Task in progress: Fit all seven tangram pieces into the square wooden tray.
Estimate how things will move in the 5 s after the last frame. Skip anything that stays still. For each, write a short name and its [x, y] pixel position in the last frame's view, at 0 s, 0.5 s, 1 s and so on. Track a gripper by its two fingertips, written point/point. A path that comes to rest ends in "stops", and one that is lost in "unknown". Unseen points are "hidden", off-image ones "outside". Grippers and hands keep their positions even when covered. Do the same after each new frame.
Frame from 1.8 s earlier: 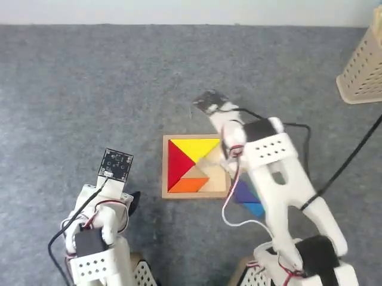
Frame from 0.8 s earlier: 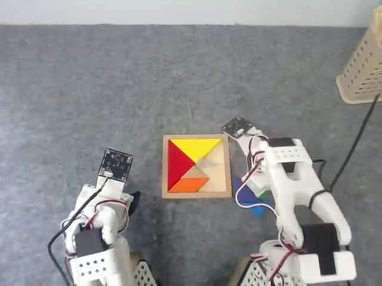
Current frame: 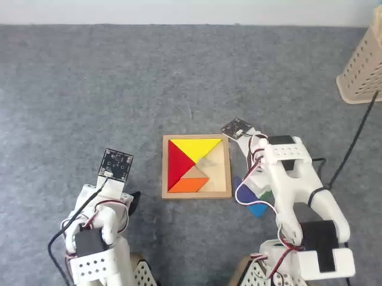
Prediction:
green square piece: [263, 188] [266, 187] [269, 186] [272, 184] hidden hidden [276, 175] [275, 177] [274, 179] [272, 178] [272, 176]
purple triangle piece: [244, 193] [247, 188] [249, 183] [251, 178] [253, 176] [254, 174] [255, 169] [252, 168] stops
right gripper: [257, 191]/[267, 180] [259, 189]/[270, 178] [261, 187]/[273, 176] [264, 185]/[275, 173] [267, 183]/[278, 171] [270, 180]/[282, 169] [269, 176]/[282, 166] [277, 174]/[290, 166] [275, 171]/[288, 164] [267, 177]/[280, 167] [266, 181]/[280, 170]

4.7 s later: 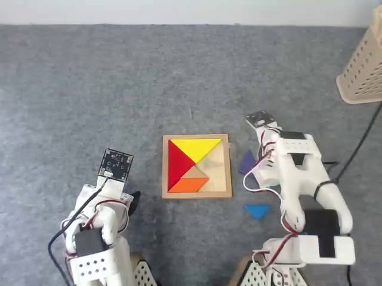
green square piece: [271, 177] [272, 176] hidden hidden [272, 175] hidden hidden hidden hidden hidden [209, 164]
right gripper: [264, 182]/[278, 170] [269, 184]/[282, 172] [271, 188]/[282, 174] [267, 188]/[278, 172] [266, 182]/[279, 170] [266, 176]/[280, 165] [220, 177]/[233, 165] [206, 173]/[218, 160] [205, 171]/[217, 158] stops

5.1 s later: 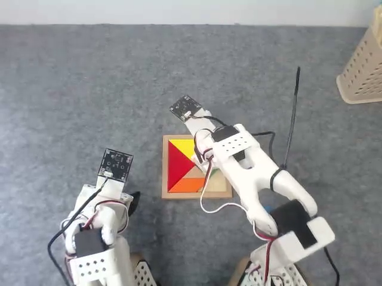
small blue triangle piece: [258, 210] [258, 210] [258, 210] hidden hidden [277, 206] hidden hidden hidden hidden hidden
right gripper: [205, 169]/[217, 157] [227, 189]/[237, 178] [249, 209]/[258, 199] [256, 217]/[264, 206] [265, 205]/[274, 195] [275, 181]/[287, 172] [274, 216]/[285, 202] [273, 216]/[283, 205] [273, 191]/[283, 184] [251, 170]/[261, 164] [226, 157]/[237, 152]

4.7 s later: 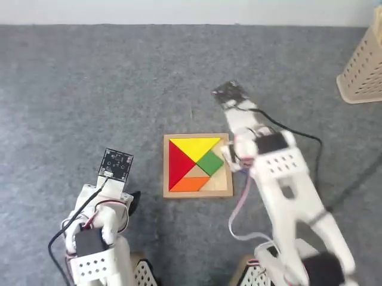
right gripper: [236, 163]/[246, 157] [220, 153]/[231, 148] [213, 149]/[224, 144] [228, 146]/[240, 141] [239, 153]/[252, 148] [242, 167]/[254, 160] [246, 168]/[259, 162] [248, 163]/[262, 157] [243, 161]/[257, 156] stops

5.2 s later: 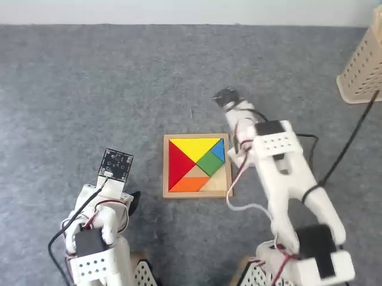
purple triangle piece: hidden hidden hidden hidden hidden hidden [213, 186] [212, 192] stops
right gripper: [241, 163]/[254, 154] [234, 172]/[241, 162] [226, 181]/[228, 169] [218, 191]/[214, 176] [215, 193]/[210, 179] [214, 195]/[207, 181] [218, 189]/[215, 173] [218, 163]/[225, 149] [221, 170]/[231, 157] [223, 184]/[233, 172] [209, 202]/[219, 192]

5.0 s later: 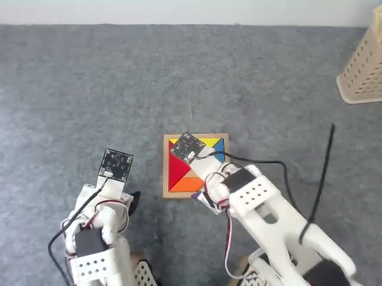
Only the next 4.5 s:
purple triangle piece: [211, 194] [211, 194] [211, 194] [211, 189] [215, 182] stops
right gripper: [209, 202]/[219, 192] [211, 203]/[220, 193] [212, 201]/[220, 192] [213, 196]/[221, 187] [220, 189]/[227, 181] [222, 186]/[230, 178] [245, 193]/[255, 186] [259, 186]/[268, 182] [267, 177]/[276, 176] [267, 177]/[277, 175]

